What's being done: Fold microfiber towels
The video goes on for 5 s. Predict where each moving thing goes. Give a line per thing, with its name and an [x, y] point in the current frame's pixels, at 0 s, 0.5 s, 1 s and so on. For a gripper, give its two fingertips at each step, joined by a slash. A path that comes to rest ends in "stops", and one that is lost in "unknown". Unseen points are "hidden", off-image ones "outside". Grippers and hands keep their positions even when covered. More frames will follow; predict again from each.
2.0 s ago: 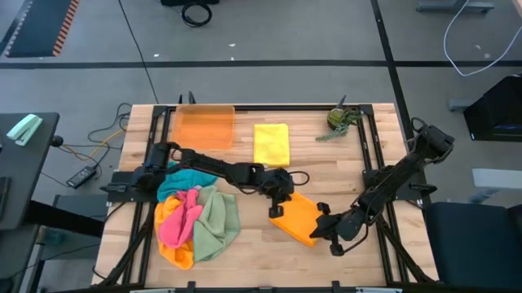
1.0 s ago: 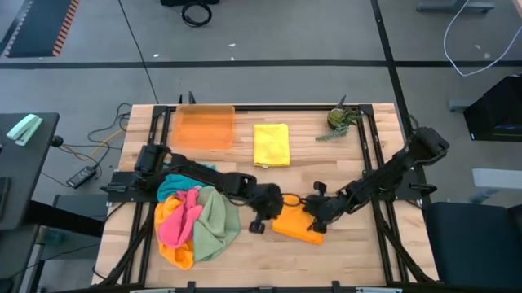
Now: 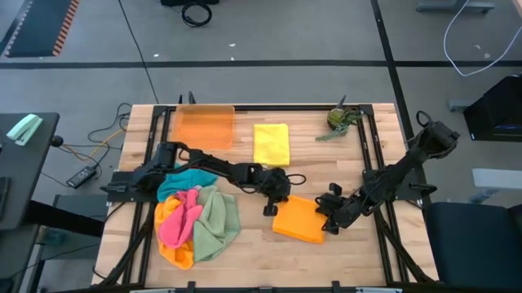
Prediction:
folded orange towel: [300, 218] [300, 218] [300, 218] [298, 217] [292, 213] [291, 212] [291, 210] [284, 210] stops
robot's left gripper: [287, 200]/[287, 200] [279, 193]/[280, 194] [281, 215]/[281, 224] [279, 216]/[279, 217] [274, 186]/[275, 188] [288, 220]/[288, 221] [287, 229]/[287, 230] [274, 229]/[274, 230] [263, 219]/[265, 226] [263, 224]/[271, 229] [262, 223]/[269, 228]
robot's right gripper: [316, 211]/[316, 211] [321, 218]/[321, 217] [317, 209]/[318, 205] [321, 214]/[322, 212] [312, 228]/[312, 226] [294, 198]/[294, 194] [291, 192]/[292, 190] [295, 184]/[296, 182] [292, 189]/[297, 180] [290, 191]/[295, 180] [289, 190]/[293, 183]

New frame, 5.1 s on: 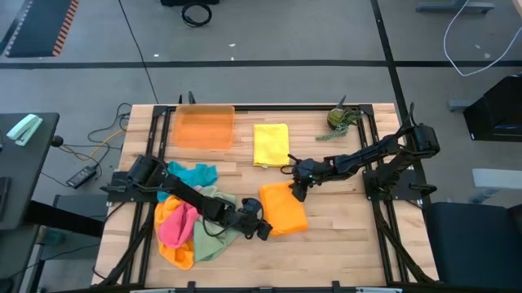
folded orange towel: [283, 208] [284, 208] [283, 207] [282, 207] [282, 207] [281, 206] [281, 201] [278, 179] [276, 160] [272, 151] [272, 150]
robot's left gripper: [262, 223]/[269, 227] [266, 217]/[266, 217] [261, 214]/[264, 215] [261, 195]/[264, 201] [263, 180]/[269, 190] [265, 185]/[267, 194] [267, 191]/[267, 191] [267, 160]/[267, 161] [266, 153]/[266, 153] [261, 138]/[261, 139] [261, 139]/[261, 140]
robot's right gripper: [290, 189]/[293, 182] [291, 187]/[292, 186] [291, 188]/[292, 187] [292, 188]/[292, 187] [291, 188]/[292, 187] [291, 188]/[291, 187] [290, 185]/[290, 184] [289, 161]/[290, 160] [285, 147]/[285, 146] [283, 138]/[283, 137] [283, 139]/[284, 139]

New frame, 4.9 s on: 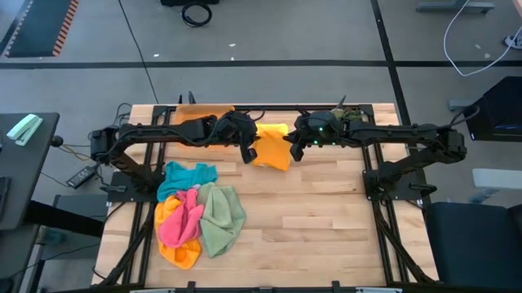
robot's left gripper: [260, 138]/[260, 139] [263, 144]/[263, 144] [266, 146]/[266, 146] [261, 133]/[262, 134] [260, 125]/[260, 127] [256, 117]/[258, 122] [266, 120]/[268, 123] [266, 122]/[266, 123] [265, 126]/[266, 128] [225, 190]/[225, 197] [220, 227]/[217, 236]
robot's right gripper: [283, 139]/[284, 138] [282, 144]/[283, 143] [284, 143]/[284, 142] [285, 132]/[285, 131] [284, 126]/[285, 126] [282, 125]/[285, 122] [281, 123]/[286, 118] [284, 151]/[284, 150] [285, 152]/[285, 152] [287, 199]/[287, 197] [290, 223]/[290, 219]

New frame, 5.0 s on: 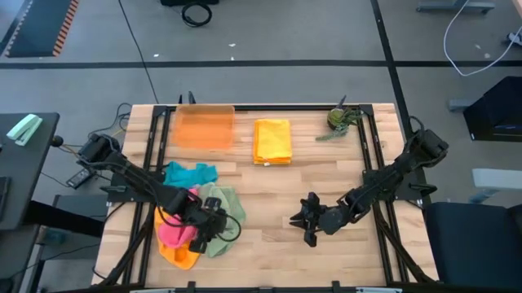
green towel: [220, 219] [220, 219] [232, 217] [271, 218] [290, 218] [287, 218] [287, 218] [290, 219] stops
robot's left gripper: [220, 227]/[217, 236] [215, 229]/[212, 238] [249, 230]/[249, 230] [278, 192]/[278, 192] [244, 221]/[244, 221] [243, 214]/[243, 214] [243, 211]/[243, 212] [234, 190]/[234, 201] [238, 200]/[237, 210] [245, 232]/[242, 242] [248, 238]/[243, 246]
robot's right gripper: [290, 223]/[290, 219] [289, 222]/[290, 218] [297, 228]/[297, 224] [328, 220]/[328, 216] [318, 219]/[319, 214] [298, 231]/[302, 223] [296, 229]/[297, 225] [302, 231]/[302, 231] [315, 208]/[315, 208] [312, 203]/[312, 203] [311, 202]/[311, 202]

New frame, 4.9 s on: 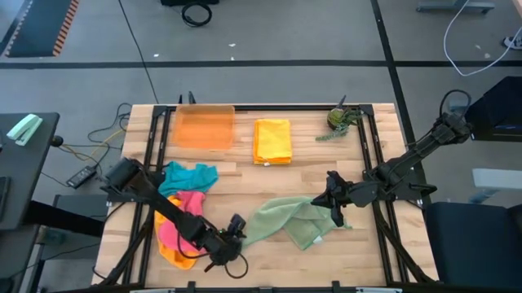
green towel: [294, 220] [294, 220] [288, 205] [288, 182] [288, 208] [284, 235] [288, 195] [291, 173] [284, 224] [283, 242] [283, 241]
robot's left gripper: [246, 237]/[241, 245] [249, 237]/[248, 240] [254, 219]/[254, 219] [238, 156]/[238, 156] [227, 248]/[226, 249] [243, 261]/[243, 262] [240, 190]/[240, 190] [240, 161]/[240, 161] [233, 261]/[233, 261] [241, 261]/[241, 261] [249, 222]/[249, 222]
robot's right gripper: [312, 203]/[312, 203] [311, 201]/[311, 201] [327, 203]/[327, 203] [340, 150]/[340, 150] [332, 244]/[332, 244] [334, 268]/[334, 268] [343, 181]/[343, 181] [354, 158]/[354, 158] [335, 262]/[335, 262] [330, 259]/[330, 259] [334, 222]/[334, 222]

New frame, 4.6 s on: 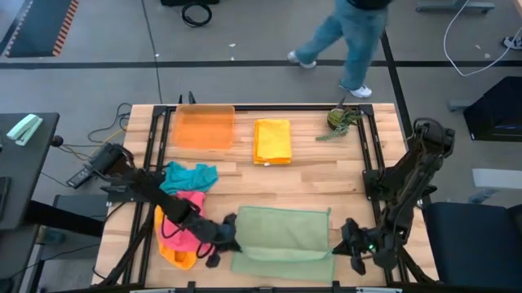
green towel: [283, 243] [283, 240] [284, 237] [284, 235] [284, 234] [288, 230] [289, 226] [289, 225] [292, 218] [294, 212] [294, 212]
robot's left gripper: [243, 253]/[243, 254] [249, 221]/[249, 221] [244, 215]/[244, 215] [242, 205]/[243, 212] [248, 212]/[248, 213] [246, 219]/[246, 219] [256, 223]/[256, 223] [252, 222]/[252, 222] [252, 235]/[252, 236] [257, 233]/[257, 233] [250, 223]/[254, 229]
robot's right gripper: [333, 252]/[333, 252] [332, 221]/[332, 221] [331, 219]/[331, 219] [330, 216]/[334, 209] [323, 235]/[324, 232] [325, 217]/[325, 217] [321, 198]/[321, 198] [319, 231]/[319, 230] [321, 194]/[321, 194] [317, 208]/[317, 208] [323, 218]/[323, 217]

